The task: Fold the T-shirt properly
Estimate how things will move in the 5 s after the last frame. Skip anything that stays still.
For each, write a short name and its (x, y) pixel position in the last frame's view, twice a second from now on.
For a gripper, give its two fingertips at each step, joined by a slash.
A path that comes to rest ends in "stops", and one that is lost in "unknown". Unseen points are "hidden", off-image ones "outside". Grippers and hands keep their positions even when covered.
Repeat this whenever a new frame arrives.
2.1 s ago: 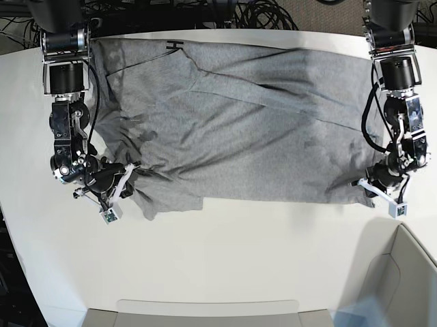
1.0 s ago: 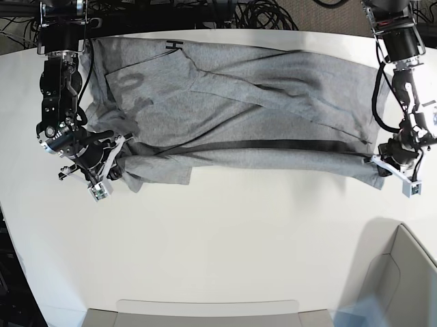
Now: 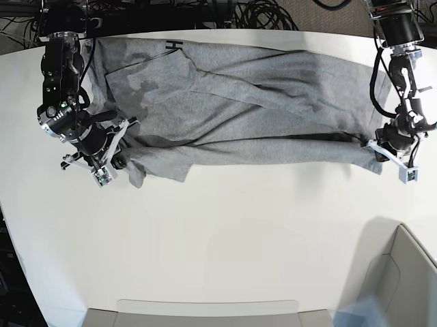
grey T-shirt: (230, 106) (230, 101) (230, 95) (227, 91) stops
robot's left gripper: (372, 155)/(370, 155) (369, 146)/(368, 146) (382, 134)/(381, 134) (382, 112)/(381, 112) (380, 107)/(379, 107) (384, 108)/(376, 107) (380, 108)/(372, 107) (374, 108)/(366, 105) stops
robot's right gripper: (119, 167)/(119, 167) (107, 156)/(107, 156) (98, 147)/(97, 147) (103, 112)/(103, 112) (108, 94)/(107, 95) (114, 87)/(102, 92) (118, 87)/(106, 92) stops

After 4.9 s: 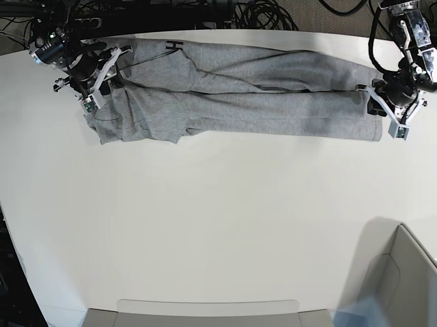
grey T-shirt: (226, 91) (226, 91) (226, 91) (227, 91) (227, 91) (228, 91) (229, 91) (230, 91) (248, 92) (256, 94) (249, 93)
robot's left gripper: (374, 108)/(366, 105) (374, 108)/(366, 105) (366, 110)/(356, 107) (369, 115)/(359, 113) (381, 111)/(371, 110) (382, 107)/(372, 106) (366, 101)/(357, 98) (366, 104)/(364, 104) (393, 108)/(391, 108) (409, 116)/(407, 115) (372, 113)/(369, 113)
robot's right gripper: (118, 87)/(107, 92) (118, 87)/(107, 92) (120, 87)/(108, 91) (119, 87)/(108, 91) (119, 87)/(108, 91) (119, 87)/(107, 91) (118, 90)/(107, 95) (118, 94)/(106, 99) (118, 94)/(106, 99) (118, 97)/(106, 102) (117, 98)/(105, 102)

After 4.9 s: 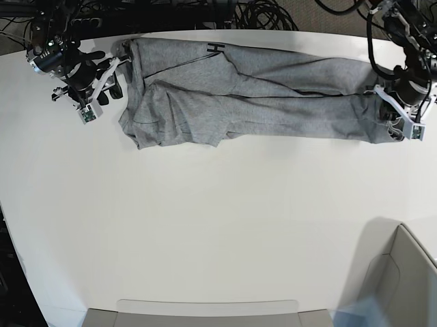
grey T-shirt: (252, 93) (237, 93) (228, 93) (227, 93) (227, 93) (227, 93) (227, 93) (223, 97) (212, 107) (201, 117) (223, 117)
robot's left gripper: (385, 111)/(382, 110) (310, 104)/(308, 103) (284, 106)/(282, 104) (275, 105)/(267, 100) (314, 107)/(314, 107) (289, 89)/(289, 89) (288, 90)/(288, 90) (288, 89)/(288, 89) (288, 88)/(288, 88) (296, 90)/(296, 90) (339, 82)/(338, 82)
robot's right gripper: (117, 98)/(106, 102) (117, 97)/(105, 102) (117, 97)/(105, 102) (117, 97)/(105, 102) (118, 97)/(106, 102) (116, 112)/(106, 114) (130, 93)/(122, 94) (170, 98)/(161, 100) (175, 118)/(174, 119) (121, 146)/(119, 147) (188, 146)/(186, 148)

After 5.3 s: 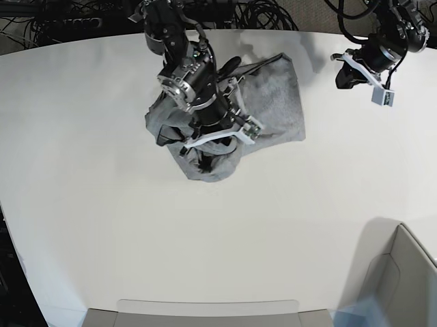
grey T-shirt: (229, 114) (251, 112) (251, 112) stops
robot's left gripper: (337, 80)/(337, 80) (337, 81)/(337, 81) (337, 81)/(337, 81) (337, 81)/(337, 81) (333, 78)/(333, 78) (333, 79)/(333, 78) (331, 93)/(327, 92) (281, 80)/(276, 77) (279, 77)/(272, 77) (268, 70)/(261, 71) (266, 77)/(266, 77)
robot's right gripper: (229, 140)/(227, 142) (277, 114)/(276, 115) (310, 85)/(304, 101) (268, 122)/(266, 126) (261, 109)/(261, 110) (284, 157)/(284, 158) (268, 201)/(267, 201) (191, 138)/(191, 138) (188, 135)/(188, 135) (185, 135)/(184, 135) (184, 135)/(184, 135)

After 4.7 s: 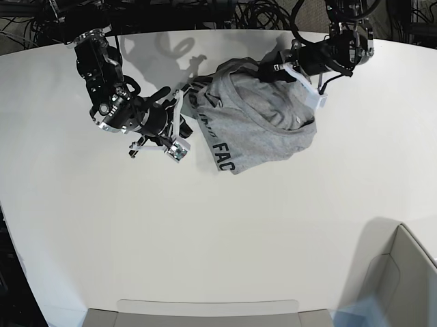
grey T-shirt: (254, 112) (254, 112) (255, 111) (255, 111) (256, 121) (257, 141) (256, 151) (256, 152) (272, 166) (285, 177) (299, 174)
robot's left gripper: (263, 72)/(259, 72) (283, 84)/(283, 84) (295, 50)/(295, 50) (280, 52)/(280, 52) (280, 68)/(280, 68) (303, 166)/(302, 166) (279, 181)/(279, 181) (233, 103)/(233, 103) (299, 132)/(298, 132) (278, 180)/(278, 180) (323, 164)/(323, 164)
robot's right gripper: (185, 135)/(185, 135) (174, 140)/(174, 140) (175, 139)/(174, 139) (161, 143)/(161, 144) (142, 139)/(142, 139) (146, 115)/(146, 115) (144, 124)/(144, 124) (107, 138)/(107, 138) (109, 133)/(109, 133) (107, 128)/(107, 128) (108, 126)/(107, 126)

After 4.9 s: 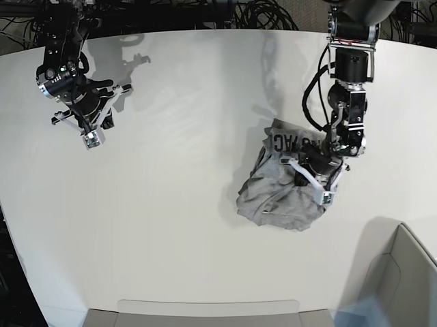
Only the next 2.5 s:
grey T-shirt: (290, 176) (338, 165) (367, 157) stops
robot's left gripper: (300, 167)/(300, 167) (365, 155)/(365, 155) (364, 131)/(364, 131) (377, 25)/(377, 25) outside outside
robot's right gripper: (108, 125)/(107, 126) (113, 125)/(113, 125) (132, 96)/(132, 96) outside outside outside

